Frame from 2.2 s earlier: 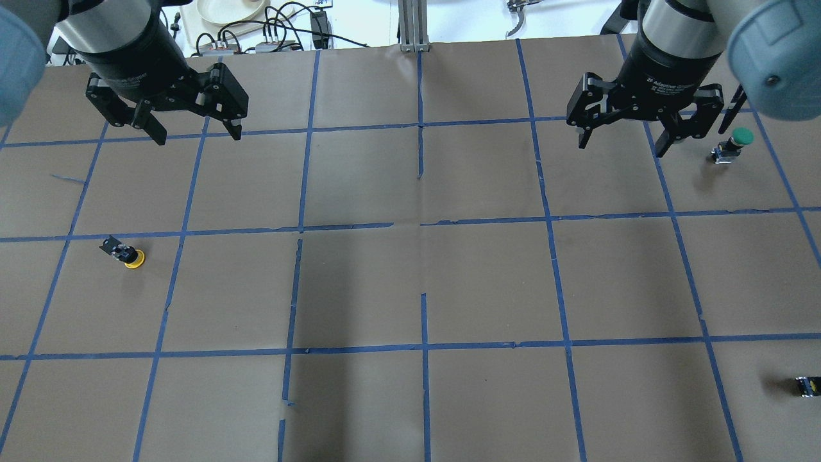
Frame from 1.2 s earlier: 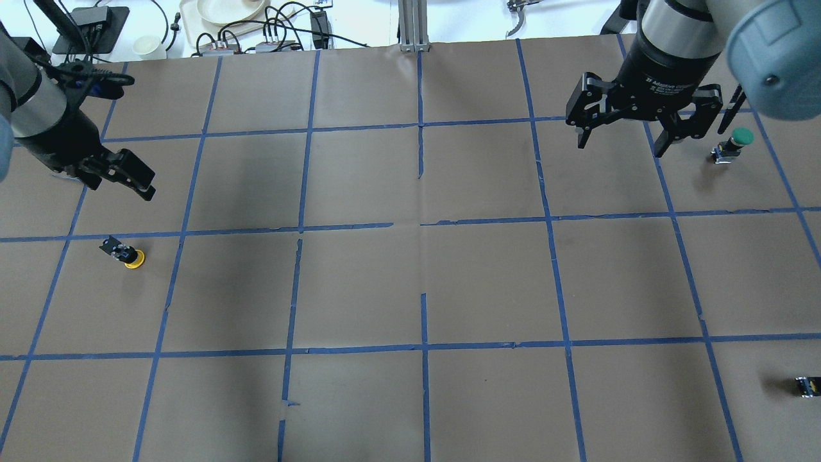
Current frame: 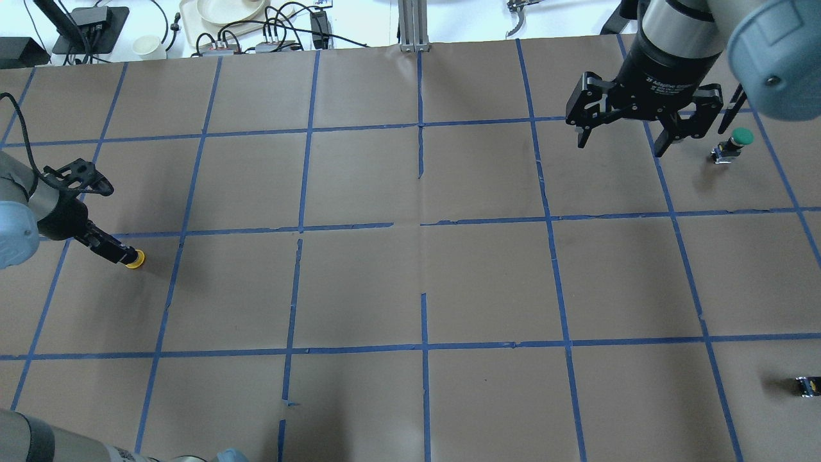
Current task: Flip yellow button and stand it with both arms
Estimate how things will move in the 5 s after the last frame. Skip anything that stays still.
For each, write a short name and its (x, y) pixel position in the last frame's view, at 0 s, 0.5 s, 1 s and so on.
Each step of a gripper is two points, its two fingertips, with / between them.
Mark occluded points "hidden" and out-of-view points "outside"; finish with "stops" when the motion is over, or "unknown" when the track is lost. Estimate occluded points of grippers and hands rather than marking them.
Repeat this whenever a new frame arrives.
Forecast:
yellow push button: (123, 253) (130, 251) (182, 238) (241, 222) (362, 179) (419, 140) (425, 125) stops
robot's left gripper: (103, 238)/(129, 259) (111, 240)/(128, 254) (126, 232)/(138, 242) (226, 216)/(238, 219) (360, 178)/(371, 166) (410, 148)/(413, 125) (418, 133)/(417, 108) stops
robot's right gripper: (584, 143)/(654, 152) (587, 146)/(657, 154) (588, 149)/(656, 158) (569, 124)/(630, 146) (518, 62)/(555, 111) (488, 18)/(505, 81) (467, 17)/(478, 82) (464, 36)/(475, 103) (473, 53)/(485, 120) (461, 57)/(474, 127) (449, 72)/(462, 141)

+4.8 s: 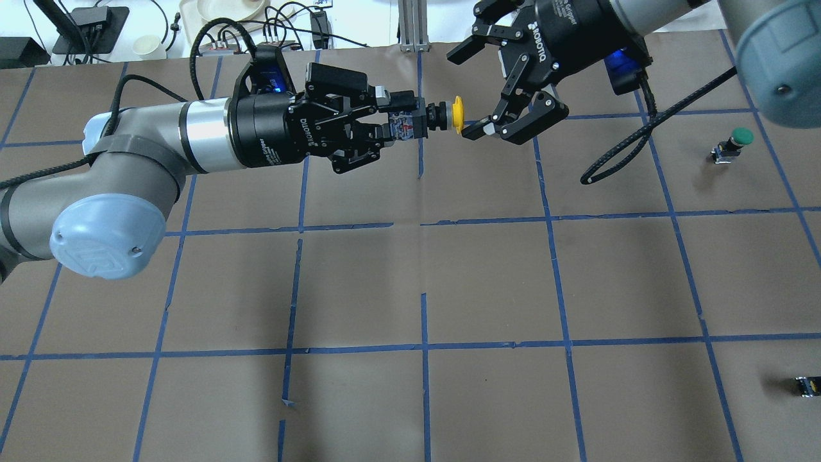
yellow push button: (425, 119) (424, 119) (423, 114) (421, 110) (445, 99) (541, 105) (635, 147) (709, 176) (774, 204) (771, 222) (767, 240)
robot's left gripper: (419, 128)/(417, 102) (419, 128)/(417, 102) (419, 128)/(417, 102) (418, 133)/(416, 98) (410, 143)/(407, 88) (393, 166)/(408, 126) (358, 192)/(390, 171) (309, 200)/(358, 200) (266, 193)/(323, 203) (223, 169)/(282, 168) (183, 158)/(246, 152)
robot's right gripper: (451, 65)/(464, 135) (447, 79)/(459, 142) (440, 96)/(446, 129) (438, 95)/(443, 126) (460, 83)/(465, 113) (557, 78)/(566, 106) (653, 131)/(674, 148) (738, 159)/(759, 161) (765, 188)/(781, 179) (745, 220)/(757, 209) (757, 239)/(767, 228)

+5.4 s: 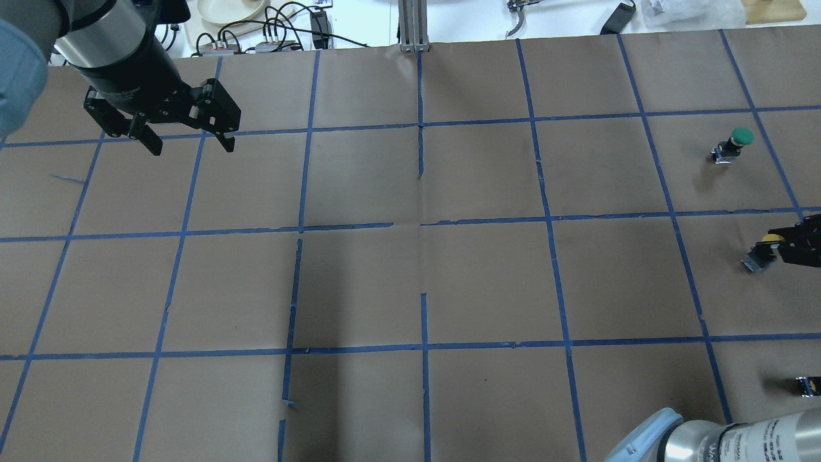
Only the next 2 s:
robot's right gripper: (762, 246)/(774, 234) (790, 241)/(819, 221) (812, 202)/outside (778, 148)/outside (627, 149)/(700, 155)

